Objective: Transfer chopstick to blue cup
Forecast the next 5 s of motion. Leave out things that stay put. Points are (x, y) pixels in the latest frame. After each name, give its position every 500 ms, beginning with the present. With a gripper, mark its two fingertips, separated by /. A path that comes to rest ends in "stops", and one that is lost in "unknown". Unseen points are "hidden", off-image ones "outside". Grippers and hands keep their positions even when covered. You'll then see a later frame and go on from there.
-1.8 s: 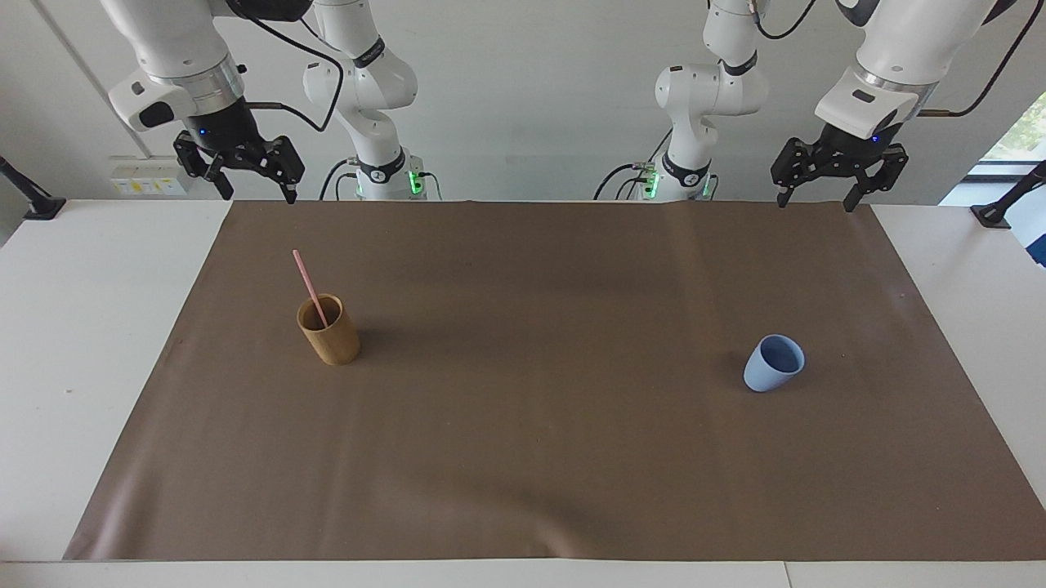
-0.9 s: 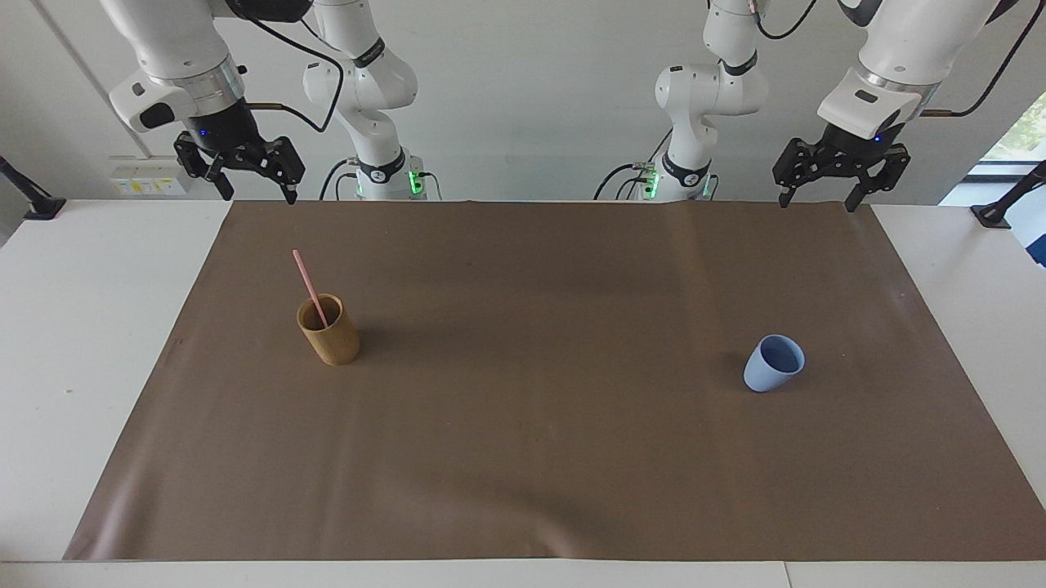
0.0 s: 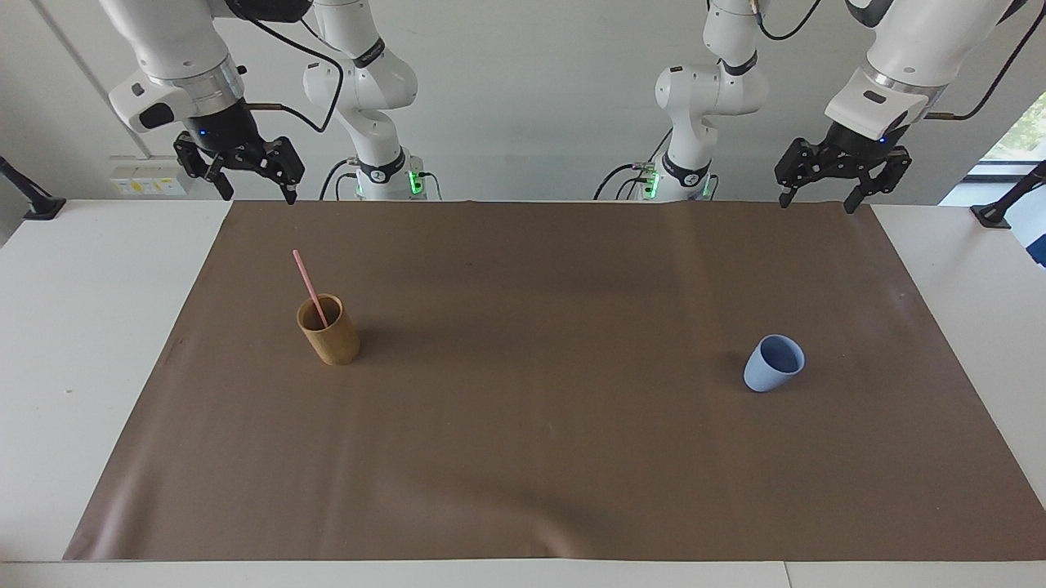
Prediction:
blue cup: (773, 363) (773, 363) (773, 363) (773, 363) (773, 363) (773, 363) (773, 363) (773, 363) (772, 362) (739, 358) (641, 336)
robot's left gripper: (788, 203)/(849, 207) (788, 202)/(849, 208) (788, 202)/(849, 208) (788, 202)/(849, 208) (788, 202)/(849, 208) (801, 213)/(864, 219) (829, 289)/(889, 294) (793, 333)/(843, 339) (779, 360)/(809, 363) (779, 363)/(781, 364) (650, 341)/(653, 341)

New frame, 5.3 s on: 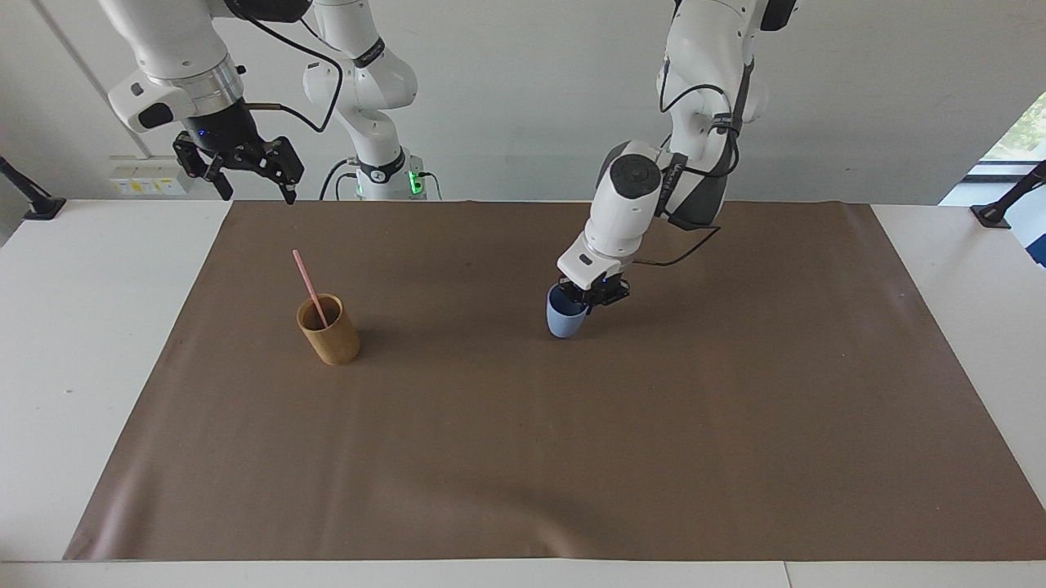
blue cup: (567, 310) (543, 295) stops
pink chopstick: (315, 301) (315, 301) (315, 301) (315, 301) (315, 301) (315, 301) (316, 301) (315, 297) (304, 263) (333, 230) (402, 212)
robot's left gripper: (586, 313)/(588, 313) (553, 296)/(566, 297) (587, 253)/(635, 258) (700, 230)/(754, 235) (788, 190)/(850, 195) stops
robot's right gripper: (231, 196)/(290, 200) (231, 196)/(290, 200) (232, 196)/(291, 200) (242, 213)/(299, 216) (273, 265)/(324, 251) (272, 271)/(318, 251) (287, 269)/(309, 260) (295, 265)/(299, 263) (278, 223)/(283, 221) (291, 171)/(296, 169) (381, 162)/(386, 161)

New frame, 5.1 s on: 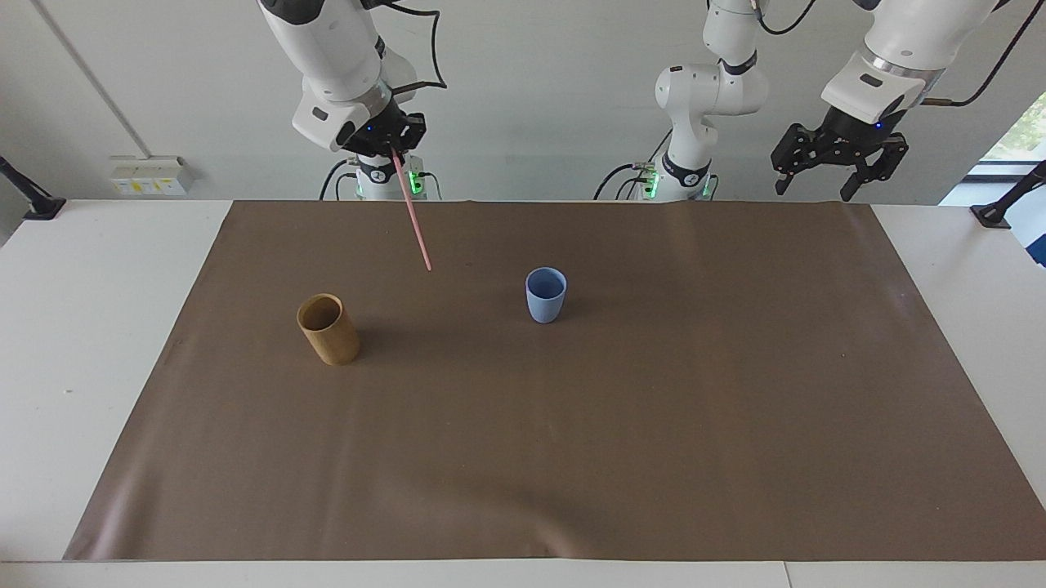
pink chopstick: (412, 209) (498, 203) (542, 220) (544, 243) (546, 259) stops
robot's right gripper: (398, 159)/(403, 158) (490, 153)/(494, 152) (539, 170)/(543, 170) (543, 192)/(547, 192) (544, 213)/(552, 214) (500, 223)/(544, 228) (401, 251)/(454, 253) (322, 230)/(379, 236) (258, 195)/(317, 204) (222, 184)/(282, 193) (226, 192)/(284, 200)

